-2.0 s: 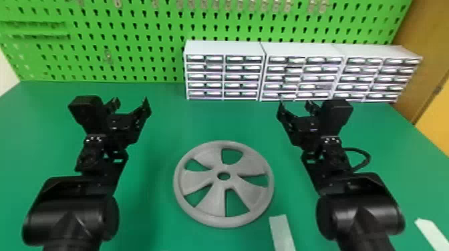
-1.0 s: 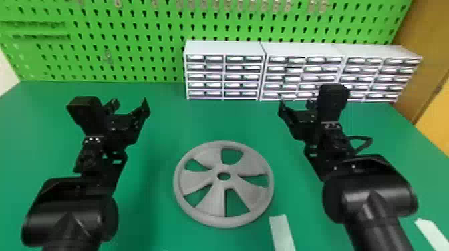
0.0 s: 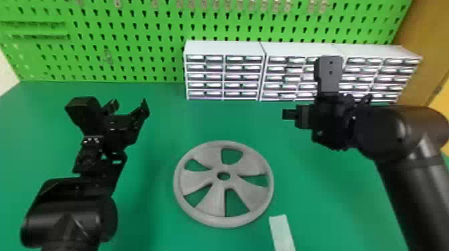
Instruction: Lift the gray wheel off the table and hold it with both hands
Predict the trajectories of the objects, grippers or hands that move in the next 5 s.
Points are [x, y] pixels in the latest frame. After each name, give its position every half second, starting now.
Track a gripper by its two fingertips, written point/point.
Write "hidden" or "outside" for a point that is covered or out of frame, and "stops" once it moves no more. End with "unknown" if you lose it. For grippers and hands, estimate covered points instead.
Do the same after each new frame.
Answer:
robot's right gripper: [288, 110]/[313, 110] [268, 131]/[291, 132] [260, 155]/[283, 156] [261, 158]/[283, 158] [261, 160]/[283, 159] [260, 162]/[282, 162] [257, 164]/[279, 164] [256, 174]/[277, 172] [258, 176]/[278, 174] [263, 179]/[271, 178] [265, 180]/[269, 179]

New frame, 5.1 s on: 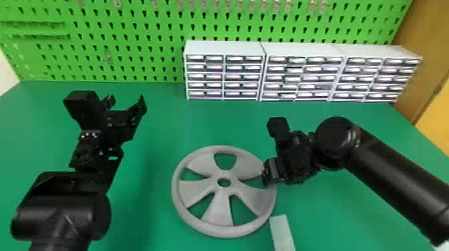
gray five-spoke wheel: [224, 189] [217, 173] [210, 157] [205, 137] [205, 117] [204, 104] [206, 101] [207, 99] [205, 96] [201, 87] [197, 78]
robot's left gripper: [118, 95]/[143, 95] [118, 95]/[143, 95] [118, 96]/[143, 96] [117, 95]/[143, 95] [117, 94]/[142, 94] [120, 93]/[146, 92] [122, 93]/[148, 92] [126, 94]/[151, 93] [142, 101]/[167, 98] [142, 113]/[167, 110] [139, 107]/[164, 104]
robot's right gripper: [265, 180]/[269, 179] [262, 178]/[265, 178] [253, 156]/[256, 156] [250, 134]/[253, 134] [249, 116]/[253, 117] [251, 100]/[255, 101] [254, 96]/[258, 96] [254, 95]/[259, 95] [256, 92]/[261, 92] [256, 80]/[261, 80] [251, 75]/[256, 76]

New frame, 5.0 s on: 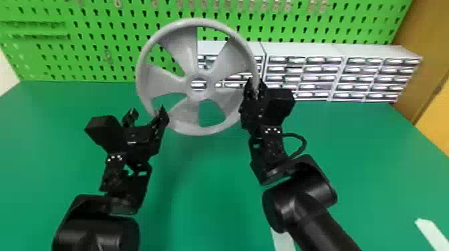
robot's left gripper: [139, 107]/[164, 104] [141, 104]/[159, 102] [146, 106]/[152, 105] [143, 105]/[149, 103] [141, 103]/[146, 102] stops

